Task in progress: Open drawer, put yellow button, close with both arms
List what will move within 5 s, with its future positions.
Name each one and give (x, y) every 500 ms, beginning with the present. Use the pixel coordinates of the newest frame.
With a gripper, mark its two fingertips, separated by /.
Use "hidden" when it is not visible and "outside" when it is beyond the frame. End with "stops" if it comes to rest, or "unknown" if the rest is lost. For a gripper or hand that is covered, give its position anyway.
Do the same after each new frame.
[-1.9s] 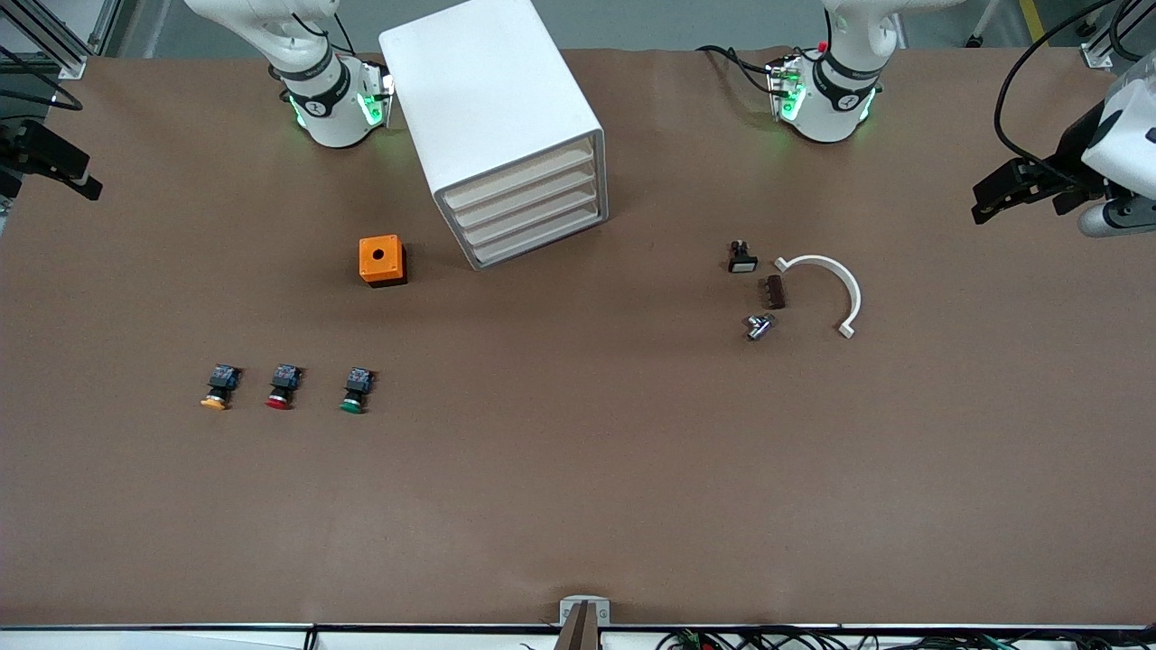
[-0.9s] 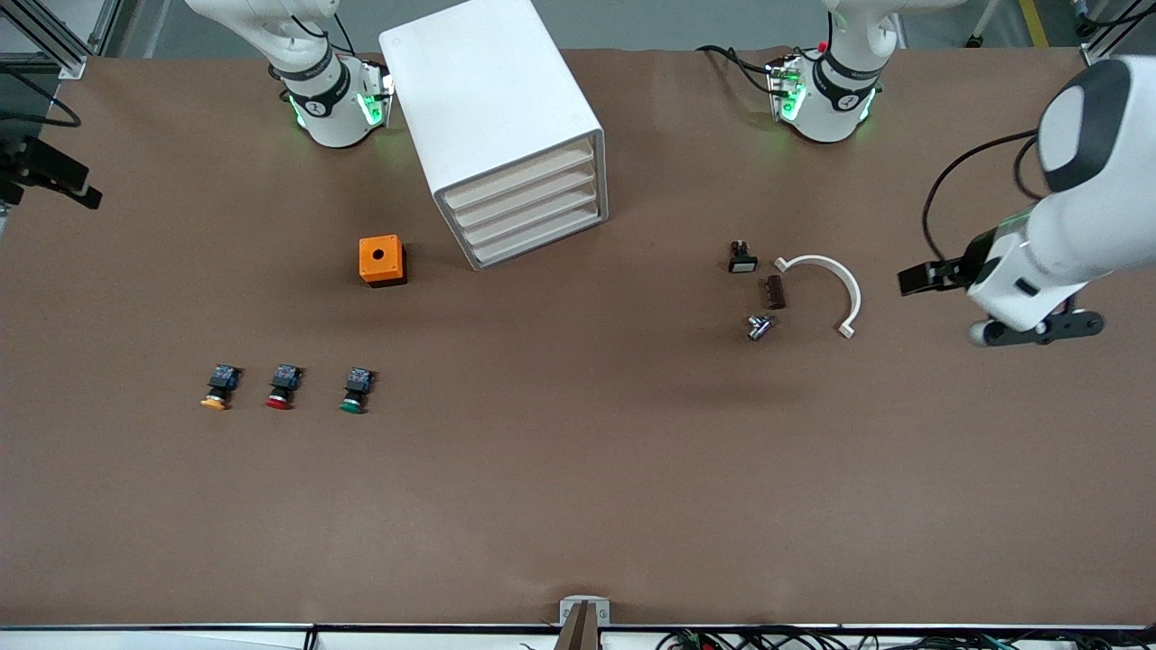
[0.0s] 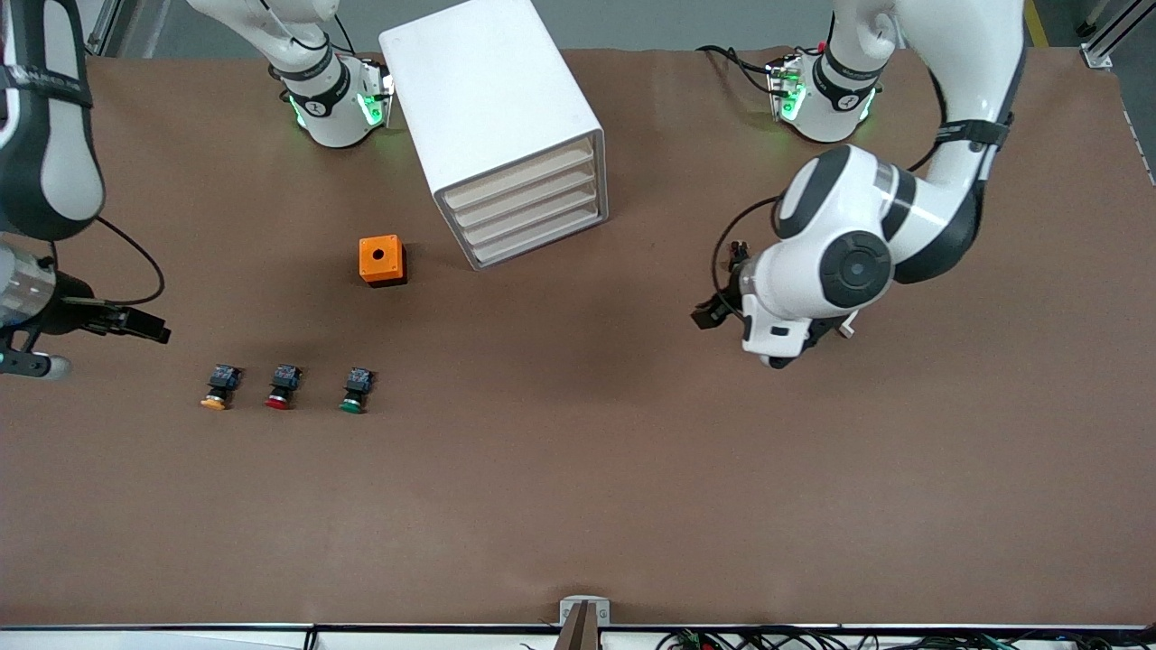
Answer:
yellow push button: (220, 386) (220, 386) (220, 386) (220, 386) (220, 386) (220, 386) (217, 385) (217, 370) (256, 323) (338, 275) (429, 241)
white cabinet drawer: (491, 107) (491, 107) (491, 107) (491, 107) (491, 107) (491, 107) (508, 145) (527, 185) (536, 204) stops
robot's left gripper: (704, 310)/(747, 276) (621, 291)/(647, 243) (580, 271)/(585, 218) (552, 228)/(542, 184) (540, 201)/(530, 173) (535, 180)/(530, 166) (538, 184)/(536, 178) (573, 247)/(572, 241) (582, 276)/(579, 252) (619, 325)/(616, 280) (678, 365)/(674, 315)
robot's right gripper: (104, 327)/(161, 334) (145, 347)/(194, 357) (174, 370)/(219, 380) (189, 371)/(232, 381) (198, 371)/(240, 381) (213, 375)/(233, 380) (215, 373)/(233, 377) (204, 361)/(223, 367) (249, 303)/(268, 314) (360, 238)/(376, 255) (450, 212)/(463, 231)

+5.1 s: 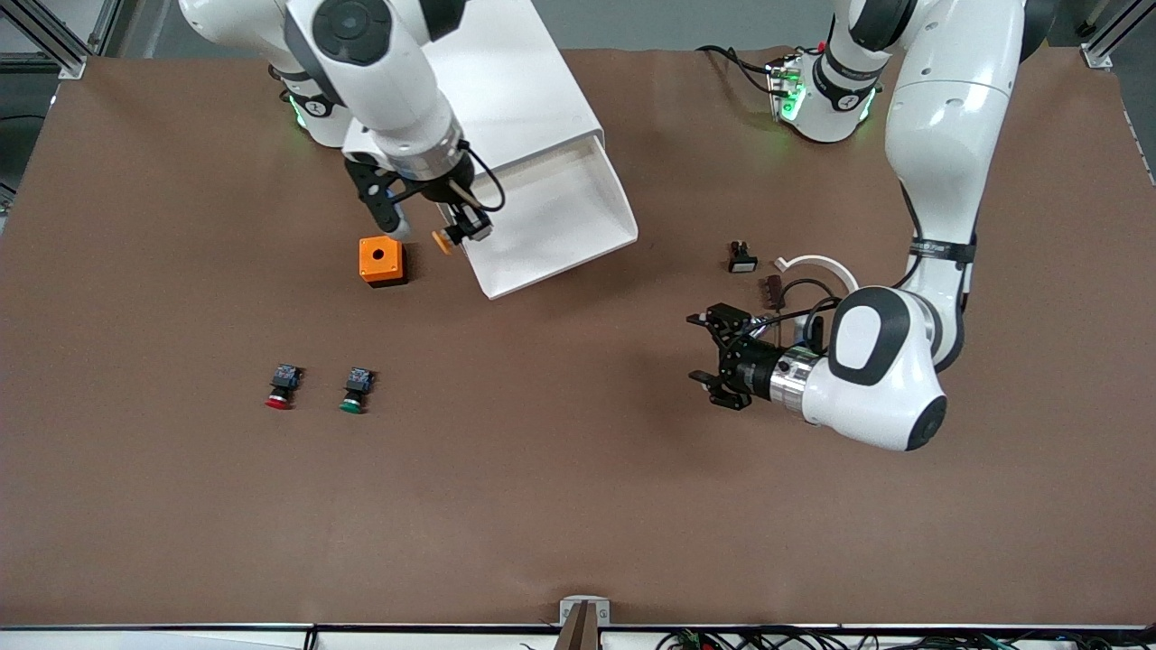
yellow push button: (455, 231) (515, 220) (566, 212) (569, 216) (569, 217) (571, 213) (571, 213) hidden hidden hidden hidden
white cabinet drawer: (536, 204) (536, 204) (536, 204) (536, 204) (536, 204) (536, 204) (536, 204) (515, 159) (495, 116) (491, 107) (491, 107)
robot's left gripper: (694, 372)/(691, 321) (751, 381)/(752, 325) (772, 381)/(793, 326) (772, 370)/(817, 332) (738, 357)/(791, 334) (654, 334)/(707, 322) (584, 291)/(637, 279) (542, 253)/(592, 240) (512, 208)/(560, 192) (511, 205)/(558, 187) (594, 310)/(638, 279)
robot's right gripper: (472, 215)/(484, 234) (545, 213)/(556, 232) (574, 196)/(585, 215) (576, 198)/(586, 217) (568, 189)/(593, 229) (482, 218)/(529, 252) (300, 257)/(362, 273) (132, 263)/(199, 263) (88, 251)/(155, 254) (78, 251)/(148, 255) (46, 250)/(120, 255)

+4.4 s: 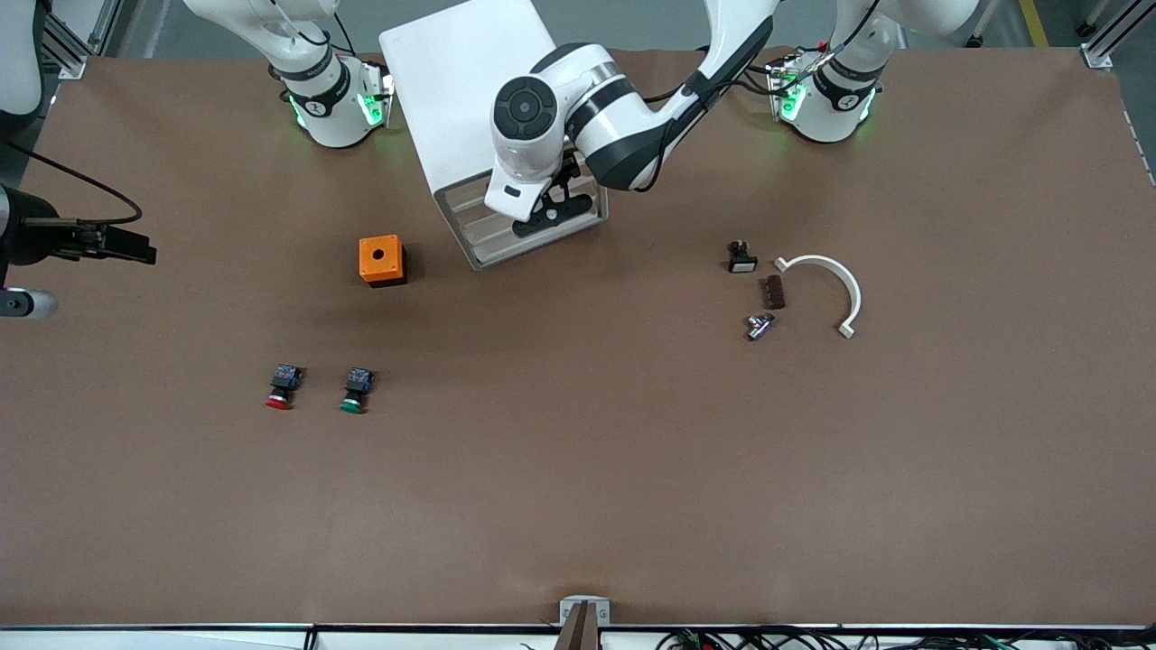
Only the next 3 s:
robot's left gripper: (510, 202)/(557, 184) (578, 295)/(622, 266) (714, 385)/(756, 346) (846, 394)/(896, 360) (954, 327)/(1020, 301) (1005, 243)/(1082, 229) (999, 231)/(1076, 219)
robot's right gripper: (80, 251)/(150, 254) (47, 250)/(121, 255) (32, 228)/(108, 233) (18, 200)/(93, 204) (38, 179)/(111, 181) stops

